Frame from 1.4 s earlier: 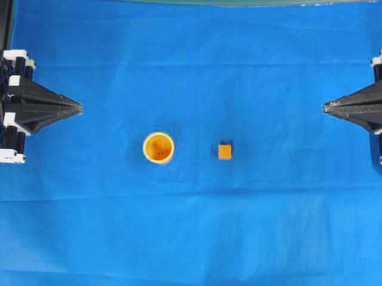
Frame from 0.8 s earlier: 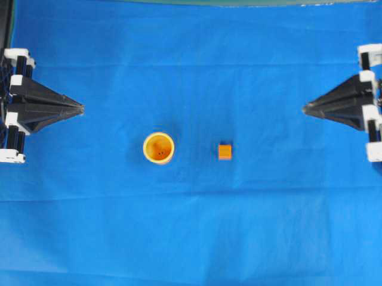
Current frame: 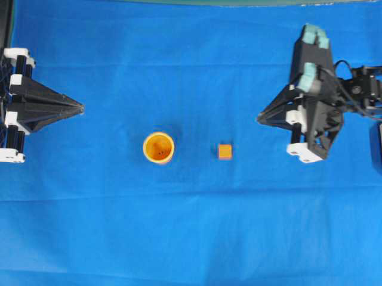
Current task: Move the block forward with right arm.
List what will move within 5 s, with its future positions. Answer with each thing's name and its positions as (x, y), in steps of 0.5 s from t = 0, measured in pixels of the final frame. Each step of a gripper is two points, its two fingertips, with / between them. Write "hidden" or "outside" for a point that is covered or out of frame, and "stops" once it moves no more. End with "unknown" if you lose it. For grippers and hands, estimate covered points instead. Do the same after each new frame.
small orange block: (225, 151) (225, 151) (225, 151) (225, 151) (225, 151) (225, 151) (225, 151) (225, 150) (224, 148) (231, 148) (243, 151)
robot's right gripper: (248, 129)/(250, 117) (230, 133)/(232, 119) (220, 156)/(225, 122) (213, 167)/(215, 135) (212, 177)/(213, 145) (214, 179)/(214, 143) (213, 168)/(213, 133) (211, 171)/(212, 138) (211, 169)/(212, 143) (219, 159)/(219, 129) (234, 157)/(234, 124)

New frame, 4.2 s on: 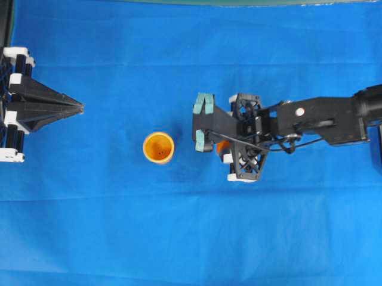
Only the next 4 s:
small orange block: (223, 147) (236, 150) (248, 152) hidden (247, 225) (245, 248) (242, 283) hidden hidden
robot's right gripper: (210, 165)/(211, 138) (225, 154)/(225, 123) (239, 167)/(237, 133) (243, 199)/(241, 163) (242, 235)/(236, 195) (242, 283)/(231, 240) outside/(230, 277) outside outside

